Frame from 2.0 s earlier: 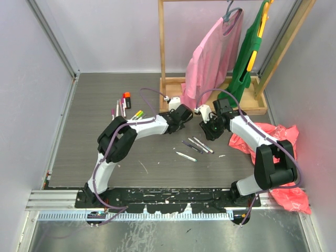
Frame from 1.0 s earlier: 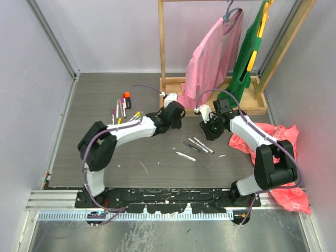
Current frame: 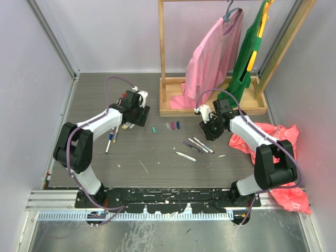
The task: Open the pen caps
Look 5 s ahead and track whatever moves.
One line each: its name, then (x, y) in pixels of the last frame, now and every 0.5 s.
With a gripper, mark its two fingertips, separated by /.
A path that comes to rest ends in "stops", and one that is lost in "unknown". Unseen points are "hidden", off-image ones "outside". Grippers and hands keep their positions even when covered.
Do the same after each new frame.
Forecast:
white marker with grey tip: (138, 121) (138, 122) (138, 123) (138, 124) (141, 125) (149, 127) (162, 130) (173, 131) (180, 132) (182, 132) (184, 133)
grey pen cap: hidden hidden (144, 117) (144, 116) (145, 116) (152, 116) (163, 118) (172, 120) (178, 120) (181, 121) (181, 121)
robot's left gripper: (133, 119)/(144, 123) (133, 120)/(141, 123) (135, 124)/(139, 125) (136, 124)/(140, 125) (140, 125)/(141, 126) (145, 126)/(146, 127) (166, 136)/(166, 136) (172, 132)/(173, 133) (181, 134)/(182, 135) (183, 135)/(184, 136) (181, 135)/(186, 139)
robot's right gripper: (207, 139)/(210, 136) (207, 139)/(210, 136) (207, 139)/(210, 136) (207, 139)/(210, 136) (206, 139)/(209, 136) (196, 140)/(199, 137) (186, 131)/(188, 126) (180, 132)/(181, 123) (180, 132)/(180, 124) (178, 132)/(178, 129) (178, 131)/(178, 130)

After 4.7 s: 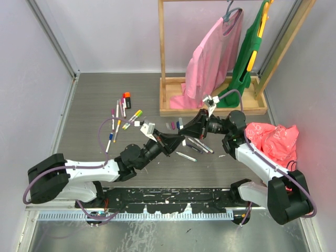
white marker with grey tip: (182, 132) (185, 134) (185, 137) (185, 138) (185, 139) (185, 138) (182, 135) (191, 131) (202, 136) (210, 141) (206, 141)
robot's left gripper: (183, 135)/(184, 136) (172, 133)/(181, 143) (172, 125)/(178, 132) (182, 124)/(185, 127) (184, 126)/(185, 126) (182, 122)/(183, 123) (151, 88)/(151, 89) (142, 101)/(143, 101) (144, 124)/(145, 124) (141, 133)/(142, 133) (141, 134)/(142, 134)
robot's right gripper: (178, 131)/(178, 130) (180, 131)/(180, 130) (181, 137)/(180, 135) (181, 138)/(180, 136) (181, 139)/(180, 137) (179, 138)/(179, 137) (177, 137)/(177, 135) (187, 132)/(188, 130) (209, 141)/(210, 139) (208, 143)/(209, 141) (205, 144)/(206, 142)

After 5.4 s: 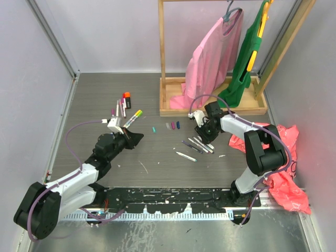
robot's left gripper: (141, 134)/(142, 134) (145, 136)/(146, 136) (157, 138)/(158, 138) (178, 135)/(179, 135) (187, 126)/(189, 126) (186, 127)/(188, 127) (185, 127)/(189, 126) (182, 127)/(187, 126) (177, 123)/(185, 124) (155, 117)/(170, 126) (128, 115)/(143, 119)
robot's right gripper: (204, 143)/(207, 140) (204, 143)/(208, 140) (205, 138)/(208, 134) (205, 135)/(209, 131) (209, 133)/(213, 128) stops

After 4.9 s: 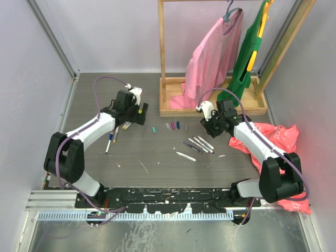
white marker with lime tip: (133, 122) (133, 122) (133, 122) (133, 122) (136, 124) (138, 125) (142, 127) (155, 126) (177, 133) (183, 133) (187, 134)
lime green pen cap: (140, 114) (140, 114) (140, 114) (140, 114) (142, 115) (144, 116) (147, 117) (158, 113) (177, 120) (182, 120) (186, 120)
robot's left gripper: (129, 115)/(145, 120) (128, 121)/(136, 123) (130, 123)/(134, 123) (130, 123)/(135, 124) (132, 125)/(135, 125) (134, 125)/(136, 126) (141, 128)/(142, 129) (153, 127)/(154, 127) (176, 136)/(177, 136) (182, 134)/(183, 135) (187, 135)/(188, 136)
robot's right gripper: (208, 133)/(212, 129) (208, 133)/(212, 129) (208, 134)/(212, 129) (208, 134)/(212, 130) (208, 134)/(212, 130) (208, 134)/(212, 130) (207, 135)/(211, 131) (202, 134)/(205, 129) (194, 131)/(198, 123) (188, 130)/(189, 124) (186, 132)/(186, 126)

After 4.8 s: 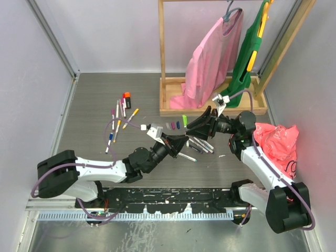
white marker with lime tip: (186, 133) (189, 134) (190, 136) (191, 138) (192, 140) (192, 140) (192, 140) (192, 140) (194, 137) (205, 134) (213, 133)
lime green pen cap: (185, 120) (187, 120) (187, 123) (187, 125) (187, 128) (187, 128) (187, 127) (186, 125) (178, 123) (161, 125) (147, 129)
robot's left gripper: (187, 136)/(187, 136) (190, 136)/(190, 137) (189, 136)/(194, 139) (174, 127)/(184, 140) (185, 122)/(189, 132) (190, 128)/(192, 131) (191, 126)/(191, 127) (190, 124)/(190, 125) (175, 105)/(176, 106) (150, 97)/(151, 97) (147, 129)/(148, 129)
robot's right gripper: (186, 131)/(186, 126) (185, 132)/(185, 128) (183, 132)/(184, 131) (185, 135)/(185, 134) (186, 140)/(185, 138) (186, 140)/(186, 139) (186, 141)/(186, 139) (186, 140)/(185, 138) (184, 137)/(183, 136) (189, 132)/(190, 130) (211, 135)/(212, 133)

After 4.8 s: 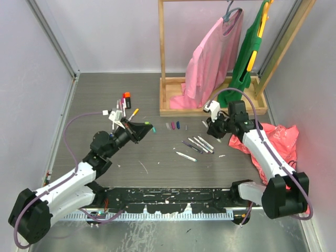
white marker with lime tip: (212, 131) (216, 136) (218, 137) (216, 140) (213, 142) stops
lime green pen cap: (149, 125) (145, 136) (147, 138) (148, 140) (148, 140) (149, 140) (156, 142) hidden hidden hidden hidden
robot's left gripper: (150, 124)/(151, 124) (146, 135)/(147, 135) (149, 139)/(150, 139) (150, 139)/(151, 140) (149, 139)/(150, 140) (150, 139)/(151, 140) (154, 141)/(155, 141) (174, 146)/(175, 147) (193, 142)/(194, 143) (202, 130)/(203, 130) (196, 125)/(197, 125)
robot's right gripper: (208, 132)/(209, 131) (214, 138)/(215, 136) (216, 139)/(217, 137) (214, 141)/(215, 140) (211, 142)/(214, 140) (211, 142)/(214, 140) (211, 138)/(215, 135) (212, 134)/(216, 130) (214, 133)/(219, 129) (220, 129)/(226, 125) (221, 128)/(227, 125)

